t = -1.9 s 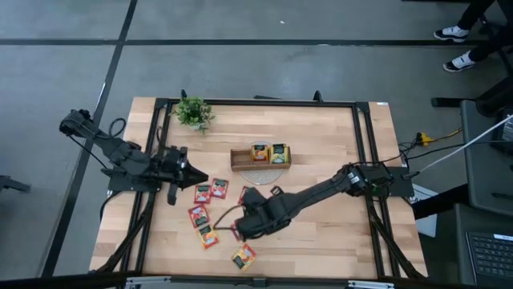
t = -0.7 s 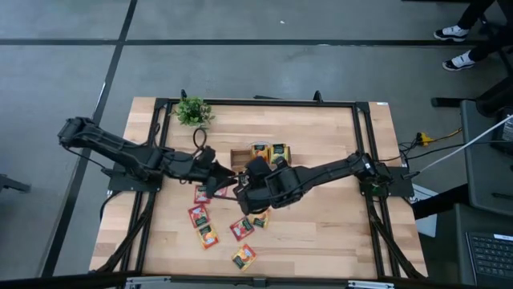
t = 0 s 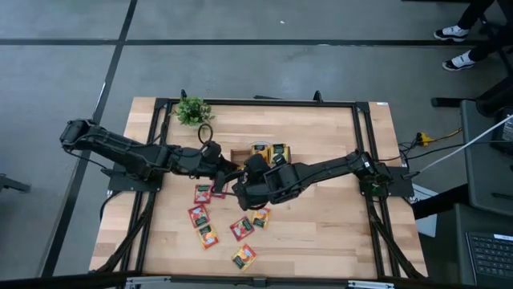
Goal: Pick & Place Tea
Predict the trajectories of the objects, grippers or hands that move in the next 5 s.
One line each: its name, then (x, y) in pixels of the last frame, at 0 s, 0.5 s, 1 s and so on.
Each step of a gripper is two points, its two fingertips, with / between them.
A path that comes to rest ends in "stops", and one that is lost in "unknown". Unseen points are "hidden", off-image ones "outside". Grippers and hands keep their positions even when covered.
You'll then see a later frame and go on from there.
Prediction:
orange-yellow tea bag: (247, 172) (247, 172) (248, 173) (244, 163) (251, 155) (258, 151) stops
robot's left gripper: (241, 168)/(244, 174) (244, 171)/(244, 171) (243, 173)/(243, 173) (240, 160)/(240, 160) (249, 152)/(249, 152) (254, 145)/(254, 146) (254, 150)/(254, 150) (256, 147)/(256, 149) (256, 147)/(256, 152) (258, 151)/(257, 156) (244, 166)/(244, 172)
robot's right gripper: (250, 170)/(250, 170) (249, 170)/(250, 169) (250, 177)/(261, 168) (260, 178)/(270, 166) (263, 182)/(273, 170) (264, 183)/(274, 170) (264, 183)/(274, 170) (263, 182)/(273, 170) (263, 183)/(273, 170) (264, 186)/(274, 173) (264, 198)/(273, 185)

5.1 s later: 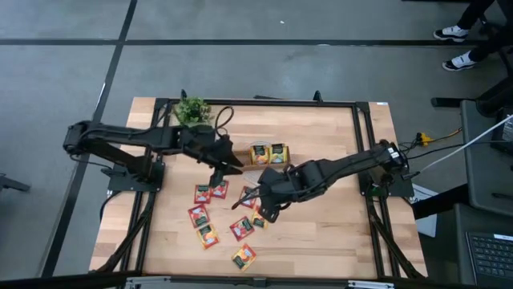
robot's left gripper: (243, 167)/(242, 174) (239, 177)/(238, 184) (237, 182)/(236, 189) (237, 181)/(237, 188) (238, 179)/(237, 187) (238, 179)/(237, 186) (238, 179)/(237, 186) (236, 177)/(236, 184) stops
robot's right gripper: (264, 202)/(272, 189) (264, 212)/(271, 200) (259, 215)/(266, 203) (257, 215)/(265, 203) (258, 216)/(265, 204) (254, 220)/(262, 208) (261, 228)/(264, 214) (266, 233)/(262, 220) (268, 233)/(263, 220) (266, 229)/(263, 218) (263, 221)/(262, 220)

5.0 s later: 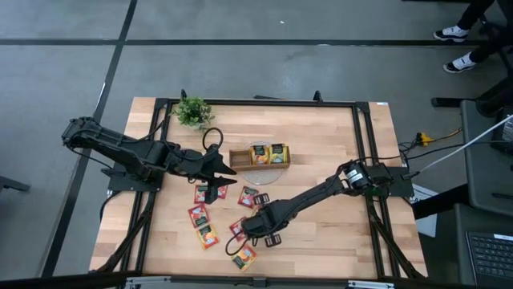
orange-yellow tea bag: (261, 217) hidden hidden hidden (234, 219) (233, 216) (231, 214) (239, 188) (248, 162) (250, 141) (249, 123)
robot's left gripper: (236, 174)/(237, 181) (236, 176)/(236, 183) (235, 190)/(233, 197) (235, 196)/(231, 204) (230, 210)/(224, 217) (231, 208)/(226, 215) (228, 212)/(228, 212) (232, 202)/(232, 202) (240, 164)/(240, 164) (240, 143)/(240, 143) (239, 125)/(239, 125)
robot's right gripper: (263, 221)/(262, 220) (254, 220)/(254, 220) (259, 237)/(259, 237) (248, 229)/(248, 229) (242, 225)/(242, 225) (237, 219)/(237, 219) (237, 219)/(237, 219) (244, 216)/(244, 213) (254, 204)/(254, 199) (257, 169)/(258, 163) (268, 144)/(268, 136)

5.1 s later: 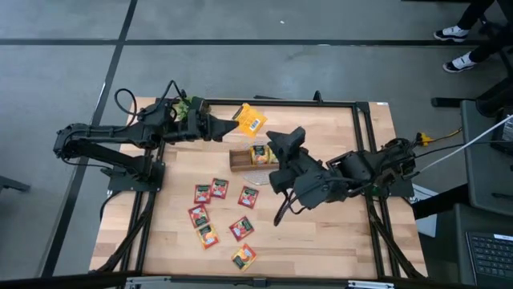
orange-yellow tea bag: (249, 120) (250, 122) (251, 124) (252, 124) (253, 124) (248, 136) (242, 148) (241, 152) stops
robot's left gripper: (239, 123)/(239, 123) (240, 126)/(240, 126) (240, 127)/(240, 127) (236, 124)/(236, 124) (227, 128)/(222, 137) (229, 138)/(223, 149) (232, 142)/(227, 153) (233, 142)/(228, 152) (233, 145)/(227, 155) (233, 147)/(227, 157) (237, 151)/(234, 157)
robot's right gripper: (268, 141)/(268, 132) (263, 131)/(259, 123) (258, 127)/(256, 124) (263, 120)/(263, 119) (264, 124)/(265, 122) (247, 148)/(248, 147) (245, 157)/(246, 156) stops

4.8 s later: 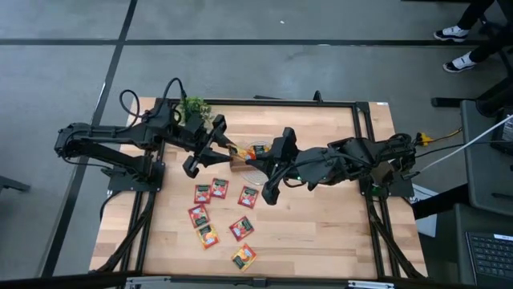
orange-yellow tea bag: (242, 153) (243, 155) (254, 150) (261, 148) (262, 151) (260, 154) stops
robot's left gripper: (239, 149)/(233, 159) (236, 156)/(236, 156) (241, 149)/(241, 149) (253, 145)/(253, 145) (257, 145)/(257, 145) (254, 148)/(254, 148) (252, 149)/(252, 150) (254, 150)/(254, 154) (256, 162)/(255, 166) (238, 176)/(237, 181) (224, 189)/(223, 195)
robot's right gripper: (247, 160)/(248, 159) (246, 164)/(249, 157) (264, 161)/(268, 150) (267, 163)/(271, 152) (269, 164)/(273, 153) (270, 164)/(274, 153) (270, 164)/(274, 154) (270, 164)/(274, 154) (272, 187)/(275, 177) (267, 206)/(270, 197) (254, 221)/(256, 211)

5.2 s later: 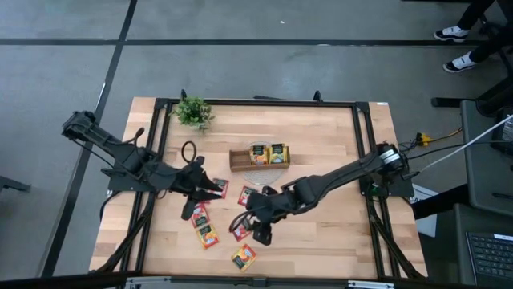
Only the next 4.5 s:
robot's left gripper: (222, 191)/(222, 197) (221, 192)/(221, 198) (222, 192)/(221, 197) (222, 192)/(221, 197) (222, 191)/(221, 196) (222, 190)/(221, 196) (218, 193)/(218, 198) (215, 200)/(216, 205) (215, 201)/(216, 205) (217, 204)/(218, 208)
robot's right gripper: (249, 229)/(252, 216) (243, 234)/(248, 222) (247, 238)/(256, 228) (240, 234)/(249, 226) (233, 234)/(242, 225) (239, 240)/(245, 228) (248, 235)/(248, 232) (250, 227)/(250, 227) (254, 237)/(254, 237) (250, 231)/(250, 231)

